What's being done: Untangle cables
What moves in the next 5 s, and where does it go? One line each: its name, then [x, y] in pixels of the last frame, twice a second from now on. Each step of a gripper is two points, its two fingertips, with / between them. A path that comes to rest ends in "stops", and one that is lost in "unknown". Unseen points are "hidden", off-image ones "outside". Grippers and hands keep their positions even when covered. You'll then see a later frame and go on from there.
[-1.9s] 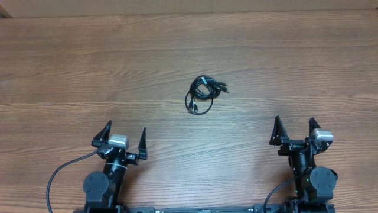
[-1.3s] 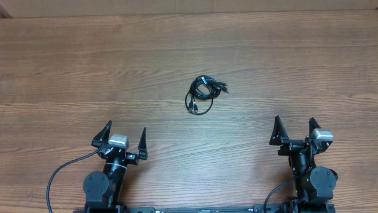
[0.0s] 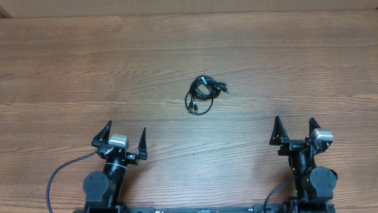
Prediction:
robot's left gripper: [112, 122]/[144, 128] [111, 122]/[143, 128] [112, 124]/[143, 128] [112, 118]/[143, 121] [119, 104]/[148, 106] [121, 114]/[149, 114] [124, 101]/[150, 97] [130, 99]/[158, 95] [140, 90]/[168, 88] [159, 84]/[186, 85] [171, 85]/[196, 81]
robot's right gripper: [279, 118]/[309, 119] [279, 117]/[309, 119] [279, 117]/[309, 119] [279, 117]/[309, 119] [279, 117]/[309, 119] [279, 118]/[309, 119] [279, 117]/[309, 119] [277, 118]/[306, 119] [277, 123]/[305, 126] [279, 120]/[309, 125] [277, 108]/[307, 115]

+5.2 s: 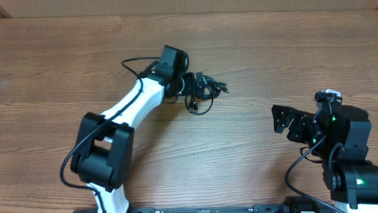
tangled black cable bundle: [204, 93] [204, 93] [205, 94] [207, 100] [213, 109] [221, 110] [226, 111] [228, 111] [226, 108] [221, 106] [233, 109]
robot's left gripper: [181, 89]/[205, 85] [184, 90]/[203, 87] [189, 92]/[205, 91] [197, 90]/[198, 90] [211, 100]/[212, 100] [223, 96]/[223, 97] [226, 98]/[226, 98] [227, 99]/[227, 99] [213, 99]/[213, 99] [220, 97]/[220, 98] [232, 100]/[233, 100]
robot's right gripper: [275, 108]/[304, 115] [275, 106]/[304, 112] [275, 106]/[304, 112] [275, 106]/[304, 112] [264, 107]/[291, 115] [249, 109]/[266, 116] [244, 110]/[251, 113] [249, 112]/[249, 112] [280, 123]/[280, 123] [255, 112]/[265, 117] [251, 111]/[259, 115]

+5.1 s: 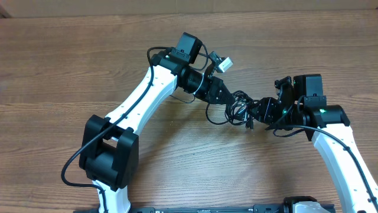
tangled black cable bundle: [236, 109] [236, 108] [236, 106] [223, 111] [207, 112] [198, 113] [199, 113] [199, 112] [200, 112] [210, 105] [223, 98]
robot's left gripper: [234, 101]/[234, 101] [237, 102]/[237, 102] [239, 102]/[240, 102] [204, 103]/[213, 105] [178, 101]/[200, 107] [176, 107]/[194, 113] [179, 108]/[192, 112] [179, 110]/[195, 112] [184, 110]/[197, 109] [192, 106]/[193, 106] [212, 95]/[212, 95]
robot's right gripper: [250, 111]/[258, 115] [249, 105]/[257, 107] [250, 101]/[250, 101] [271, 118]/[271, 118] [271, 119]/[272, 119] [271, 120]/[272, 120] [270, 121]/[271, 121] [270, 121]/[270, 121] [270, 121]/[271, 121] [268, 120]/[270, 121] [254, 110]/[258, 112]

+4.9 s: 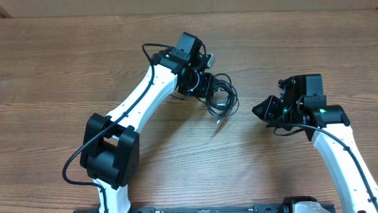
tangled black cable bundle: [221, 96] [231, 107] [238, 113] [239, 109] [212, 101] [208, 109] [210, 119] [210, 121] [210, 122] stops
robot's left gripper: [211, 93]/[211, 93] [229, 105]/[229, 105] [232, 106]/[232, 106] [227, 105]/[227, 105] [197, 93]/[197, 93] [199, 97]/[199, 97] [192, 95]/[210, 103] [201, 103]/[214, 111] [203, 113]/[207, 115] [204, 107]/[211, 111] [205, 109]/[211, 113]
robot's right gripper: [255, 111]/[259, 113] [245, 113]/[251, 115] [248, 122]/[249, 122] [263, 131]/[263, 131] [273, 133]/[273, 133] [254, 118]/[263, 123] [238, 114]/[249, 118] [240, 117]/[251, 121] stops

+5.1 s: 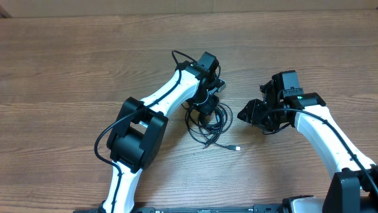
tangled black cable bundle: [211, 124] [211, 124] [218, 119] [228, 120] [230, 121] stops
robot's left gripper: [205, 109]/[211, 113] [206, 114]/[206, 114] [215, 104]/[215, 104] [230, 107]/[230, 108] [227, 104]/[227, 104] [221, 102]/[223, 102] [222, 95]/[231, 100] [223, 95]/[232, 101] [223, 97]/[231, 102] [221, 108]/[229, 112] [226, 112]/[227, 112]
robot's right gripper: [240, 117]/[251, 122] [240, 117]/[252, 122] [238, 116]/[250, 121] [242, 117]/[247, 118] [249, 122]/[253, 123] [250, 121]/[257, 123] [253, 119]/[261, 124] [253, 119]/[261, 125] [253, 120]/[261, 125] [253, 120]/[262, 125] [252, 119]/[264, 127]

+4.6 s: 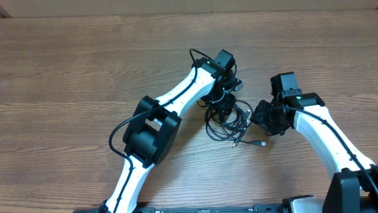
tangled black cable bundle: [230, 121] [230, 123] [231, 117] [232, 111] [233, 106] [233, 104] [235, 108] [237, 109] stops
robot's left gripper: [223, 109]/[230, 114] [226, 112]/[226, 112] [237, 95]/[237, 95] [241, 98]/[241, 98] [232, 95]/[232, 95] [232, 95]/[232, 95] [234, 86]/[234, 86] [182, 55]/[183, 55] [211, 75]/[223, 80] [229, 107]/[240, 114] [233, 109]/[235, 110]
robot's right gripper: [253, 120]/[262, 125] [251, 119]/[265, 127] [243, 111]/[260, 122] [246, 110]/[258, 120] [238, 105]/[255, 117] [238, 99]/[256, 110] [245, 106]/[263, 118] [257, 112]/[278, 126] [268, 104]/[289, 123] [281, 106]/[302, 129] [281, 107]/[301, 129]

